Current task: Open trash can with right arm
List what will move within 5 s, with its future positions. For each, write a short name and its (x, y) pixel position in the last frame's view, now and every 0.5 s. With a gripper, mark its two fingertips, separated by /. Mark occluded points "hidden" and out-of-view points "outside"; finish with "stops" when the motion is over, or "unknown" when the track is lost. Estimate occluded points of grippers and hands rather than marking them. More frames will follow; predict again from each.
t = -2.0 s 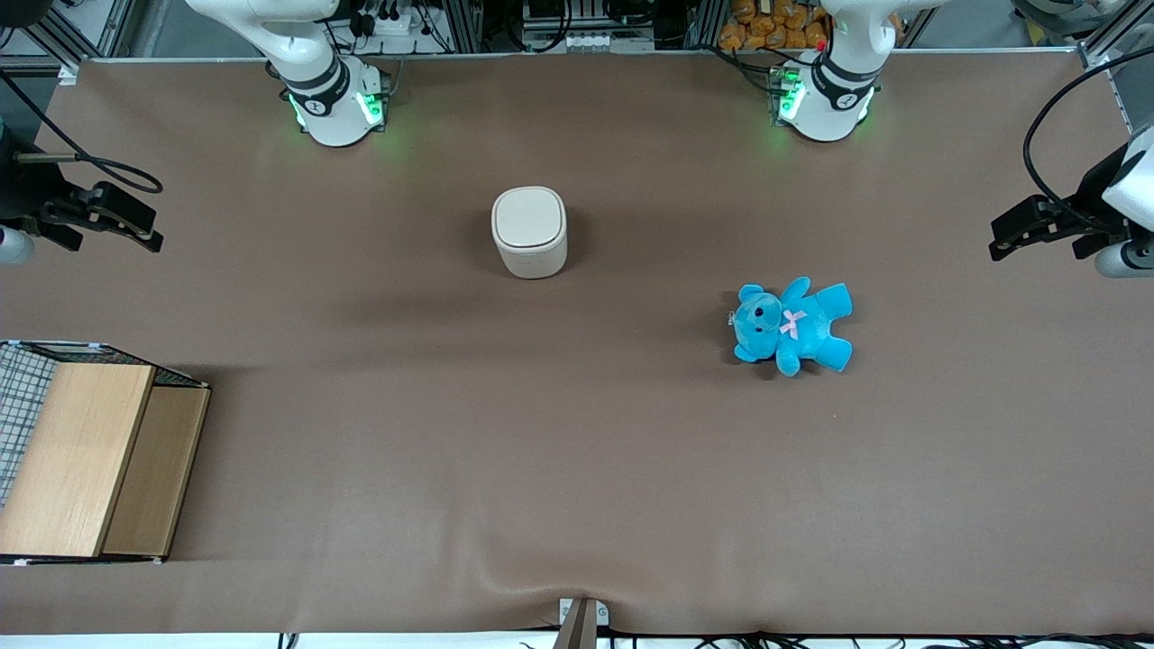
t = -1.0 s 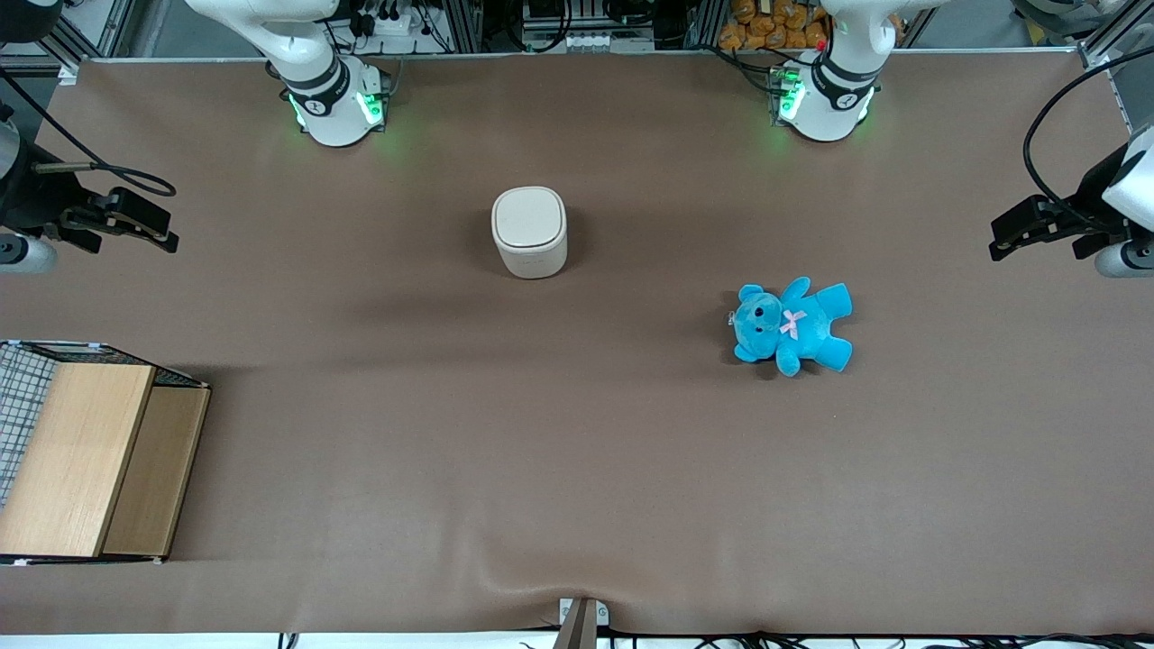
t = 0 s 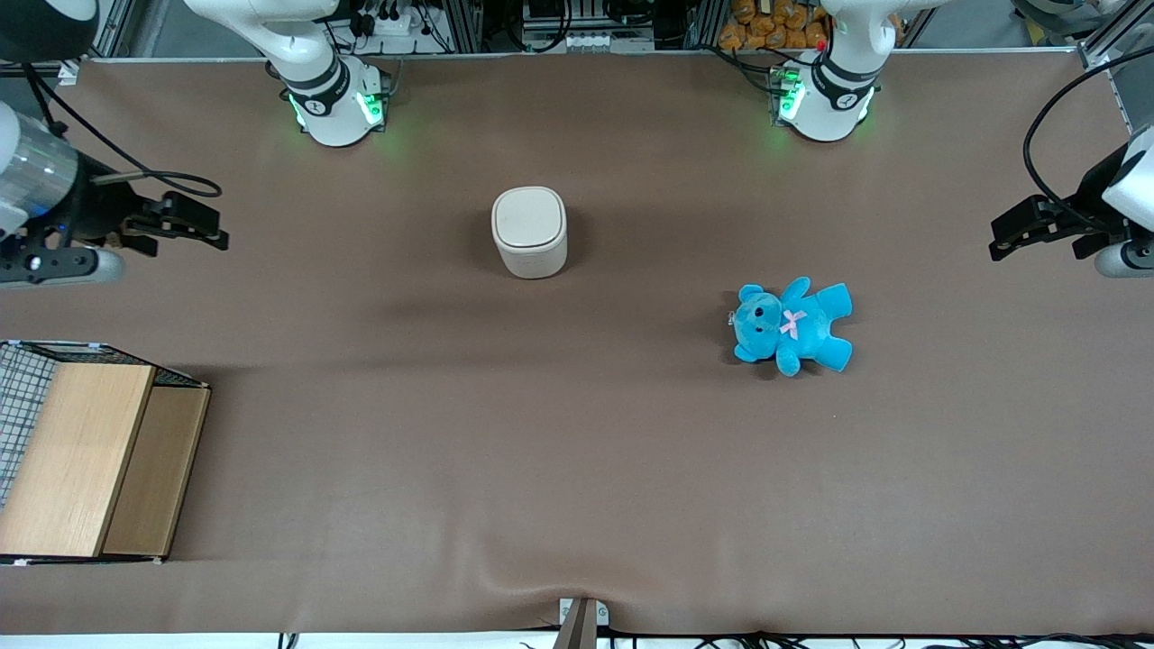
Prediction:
gripper: (158, 249)/(223, 243) (236, 234)/(300, 236) (302, 248)/(345, 251) (406, 252)/(422, 253) (453, 245)/(454, 245) (496, 218)/(496, 218) (505, 218)/(506, 218) stops

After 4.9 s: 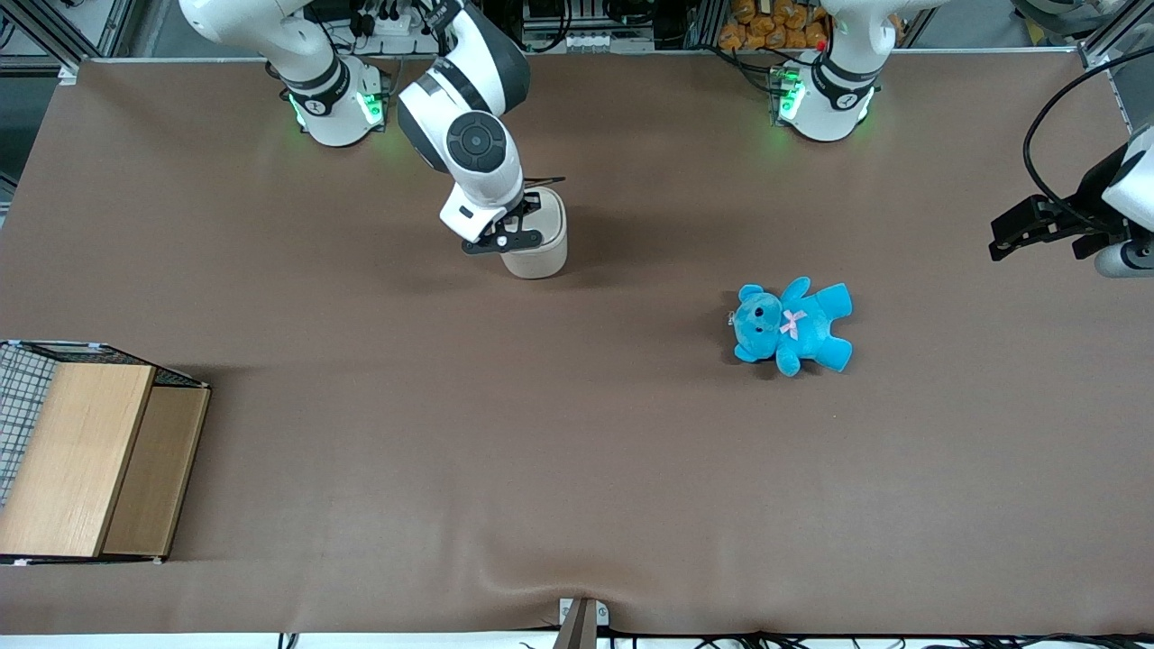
gripper: (507, 218)/(507, 218) (507, 219)/(507, 219) (513, 209)/(517, 209) (502, 186)/(544, 188) (436, 218)/(494, 227) (322, 253)/(380, 263) (217, 272)/(274, 279) (139, 230)/(203, 236) (92, 194)/(163, 202) (80, 205)/(151, 215) (71, 221)/(146, 227)

